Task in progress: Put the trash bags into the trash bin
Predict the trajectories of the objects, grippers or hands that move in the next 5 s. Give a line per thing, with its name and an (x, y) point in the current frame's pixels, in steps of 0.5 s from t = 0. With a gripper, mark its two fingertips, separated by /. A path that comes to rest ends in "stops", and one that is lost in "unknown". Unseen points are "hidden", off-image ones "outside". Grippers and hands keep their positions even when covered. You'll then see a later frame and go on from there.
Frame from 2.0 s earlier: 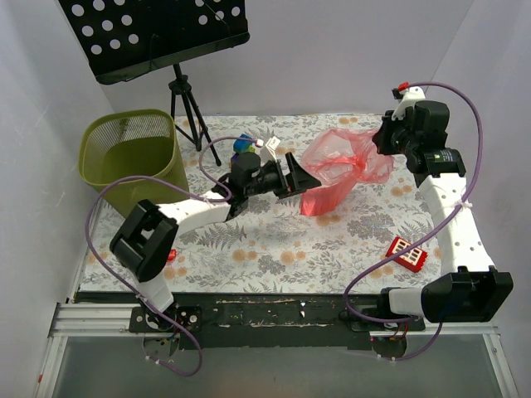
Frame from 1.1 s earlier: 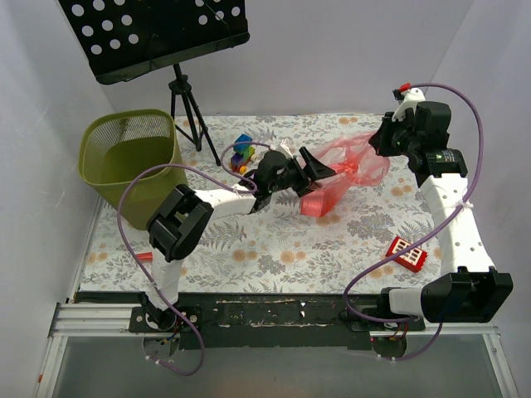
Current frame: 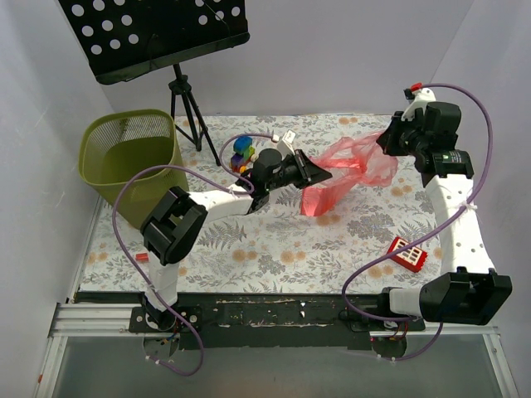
translucent red trash bag: (348, 170) (340, 163) (324, 164) (317, 161) (312, 160) (312, 160) (319, 154) (325, 150) (326, 146) (317, 155) (317, 163)
robot's left gripper: (330, 175)/(331, 174) (289, 167)/(290, 167) (291, 153)/(292, 154) (291, 146)/(292, 148) (286, 146)/(287, 148) (284, 140)/(285, 142) (253, 130)/(278, 146) (277, 150)/(299, 155) (304, 152)/(307, 151) (268, 154)/(269, 154) (283, 152)/(284, 152)
robot's right gripper: (379, 139)/(379, 139) (404, 144)/(404, 144) (360, 158)/(381, 147) (318, 166)/(333, 148) (326, 141)/(344, 119) (313, 157)/(324, 139) (317, 139)/(317, 139) (326, 130)/(326, 130) (331, 128)/(331, 128) (359, 135)/(359, 135) (358, 143)/(358, 143)

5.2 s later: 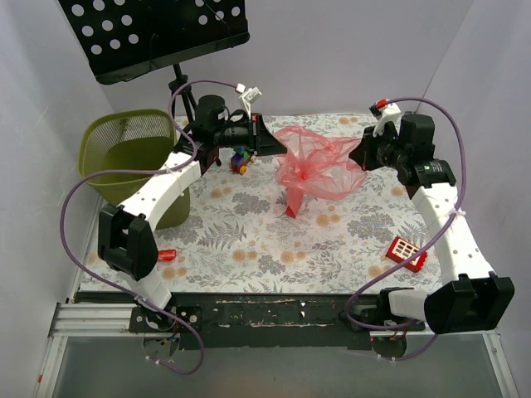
translucent red trash bag: (318, 166) (336, 98) (389, 40) (334, 173) (304, 223) (304, 205) (314, 181) (325, 147) (346, 64) (316, 179) (311, 232)
robot's left gripper: (287, 149)/(287, 150) (300, 82)/(301, 83) (338, 93)/(339, 95) (268, 223)/(268, 225) (268, 227)/(269, 228) (258, 192)/(259, 193) (282, 147)/(283, 148) (290, 133)/(291, 133) (298, 56)/(300, 57) (305, 156)/(305, 158) (269, 215)/(269, 217)
robot's right gripper: (351, 154)/(351, 154) (364, 74)/(364, 74) (390, 81)/(390, 81) (357, 221)/(357, 221) (344, 224)/(344, 224) (346, 202)/(346, 202) (356, 170)/(356, 170) (370, 153)/(370, 153) (390, 55)/(390, 55) (354, 157)/(354, 157) (355, 208)/(355, 208)

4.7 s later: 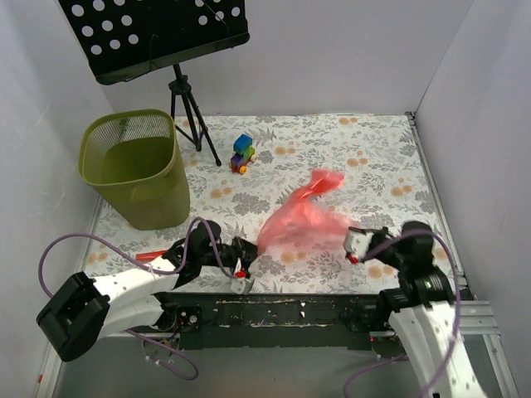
translucent red trash bag: (305, 219) (314, 238) (313, 190) (321, 124) (319, 152) (321, 153) (317, 151) (314, 149) (336, 74) (347, 107) (307, 246)
robot's left gripper: (265, 245)/(265, 247) (269, 200)/(270, 202) (275, 143)/(276, 144) (280, 144)/(281, 144) (279, 115)/(281, 116) (282, 81)/(283, 81) (312, 140)/(313, 142) (294, 132)/(296, 133) (297, 26)/(298, 27) (281, 196)/(281, 198) (268, 213)/(268, 215)
robot's right gripper: (349, 228)/(349, 228) (357, 192)/(357, 192) (361, 148)/(361, 148) (365, 164)/(365, 164) (374, 130)/(374, 130) (392, 111)/(392, 111) (355, 149)/(355, 149) (359, 146)/(359, 146) (389, 17)/(389, 17) (350, 189)/(350, 189) (352, 212)/(352, 212)

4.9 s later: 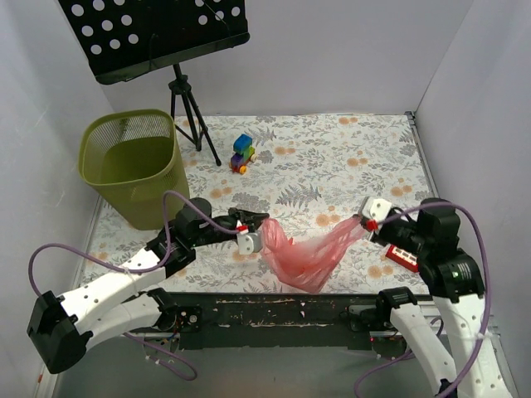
translucent red trash bag: (306, 255) (314, 186) (324, 157) (316, 197) (308, 237) (331, 97) (339, 67) (313, 211) (313, 208) (351, 35) (314, 189)
robot's left gripper: (269, 215)/(269, 217) (267, 162)/(268, 163) (303, 20)/(305, 21) (257, 236)/(257, 238) (260, 215)/(260, 217) (295, 81)/(297, 82) (283, 45)/(285, 46) (261, 229)/(261, 231) (271, 179)/(272, 180) outside/(310, 1) (263, 210)/(263, 212)
robot's right gripper: (353, 215)/(353, 215) (362, 171)/(362, 171) outside (352, 247)/(352, 247) (358, 216)/(358, 216) (361, 70)/(361, 70) (433, 47)/(433, 47) (359, 230)/(359, 230) (355, 189)/(355, 189) outside (355, 218)/(355, 218)

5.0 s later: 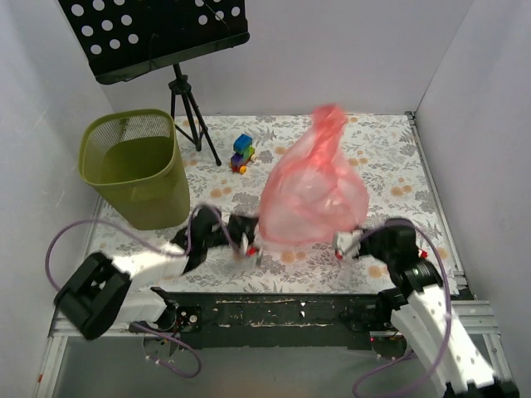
translucent red trash bag: (314, 189) (304, 236) (305, 236) (304, 238) (302, 239) (308, 197) (315, 128) (319, 87) (304, 190) (333, 110) (323, 144)
robot's left gripper: (262, 217)/(262, 218) (263, 219)/(263, 221) (296, 106)/(298, 107) outside (264, 237)/(264, 239) (271, 178)/(272, 180) (302, 26)/(304, 27) (273, 208)/(273, 209) (260, 227)/(260, 229) (284, 73)/(285, 73) (295, 112)/(296, 114)
robot's right gripper: (355, 223)/(355, 223) (360, 225)/(360, 225) (363, 91)/(363, 91) outside (348, 245)/(348, 245) (345, 199)/(345, 199) (390, 20)/(390, 20) (330, 219)/(330, 219) (347, 219)/(347, 219) (391, 49)/(391, 49) (355, 146)/(355, 146)

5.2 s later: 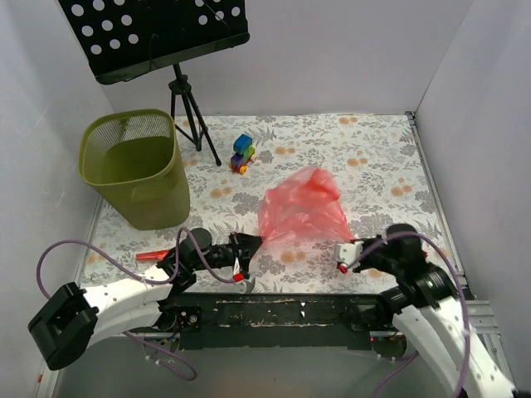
translucent red trash bag: (304, 207) (323, 199) (342, 191) (351, 184) (345, 178) (339, 173) (343, 151) (359, 122) (388, 99) (360, 95) (292, 98)
olive green mesh bin: (137, 167) (137, 167) (137, 167) (137, 170) (139, 176) (140, 182) (172, 183) (220, 181) (243, 181) (253, 182) (253, 184)
robot's left gripper: (265, 237)/(265, 239) (253, 198)/(258, 227) (198, 154)/(226, 186) (158, 133)/(187, 143) (168, 158)/(186, 160) (170, 173)/(172, 174) (186, 191)/(189, 192) (248, 186)/(250, 188) (270, 169)/(281, 184) (220, 136)/(239, 164) (182, 126)/(208, 154)
robot's right gripper: (347, 241)/(347, 241) (361, 190)/(361, 190) (376, 124)/(376, 124) (383, 103)/(383, 103) (371, 108)/(371, 108) (359, 101)/(359, 101) (362, 87)/(362, 87) (409, 23)/(409, 23) outside outside outside

